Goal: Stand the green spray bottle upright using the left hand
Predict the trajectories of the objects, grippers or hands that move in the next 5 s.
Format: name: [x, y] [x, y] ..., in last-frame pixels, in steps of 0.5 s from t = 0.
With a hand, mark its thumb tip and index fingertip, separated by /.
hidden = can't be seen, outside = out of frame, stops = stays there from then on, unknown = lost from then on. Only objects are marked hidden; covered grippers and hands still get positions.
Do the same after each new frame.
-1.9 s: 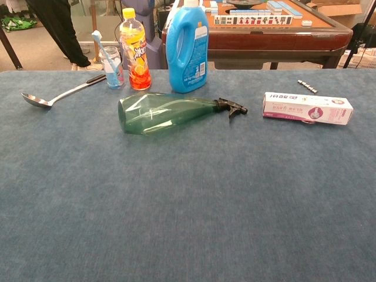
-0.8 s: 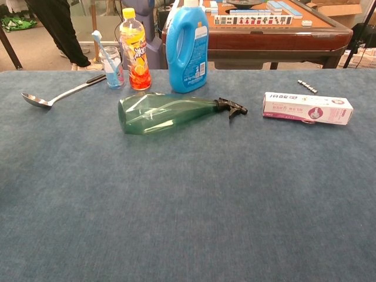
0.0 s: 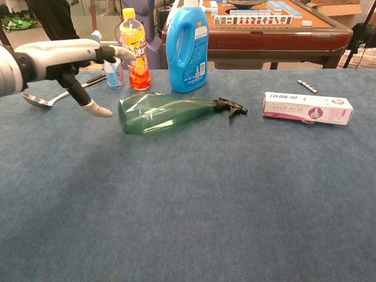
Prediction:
green spray bottle: [173, 112] [173, 112] [173, 112] [168, 112] [145, 111] [119, 123] [104, 130] [104, 130] [104, 130] [104, 137] [108, 135]
left robot hand: [112, 114]/[135, 58] [132, 122]/[149, 72] [139, 125]/[151, 81] [132, 126]/[142, 92] [106, 123]/[122, 88] [76, 128]/[102, 86] [74, 129]/[105, 83] [107, 132]/[132, 88] [108, 141]/[128, 103] [114, 152]/[133, 119] [116, 151]/[131, 121]

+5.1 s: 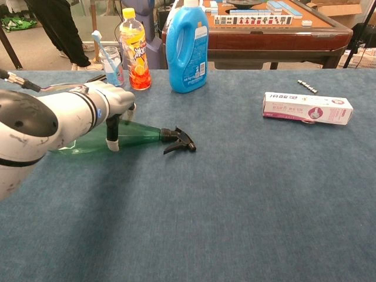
green spray bottle: [109, 135] [119, 125] [132, 90] [126, 73] [116, 73] [100, 76] [89, 77] stops
left robot hand: [116, 150]/[130, 120] [125, 140]/[139, 108] [141, 102]/[144, 66] [138, 80]/[135, 54] [128, 82]/[122, 53] [109, 85]/[102, 59] [98, 90]/[84, 55] [88, 74]/[76, 46] [60, 92]/[53, 48] outside outside

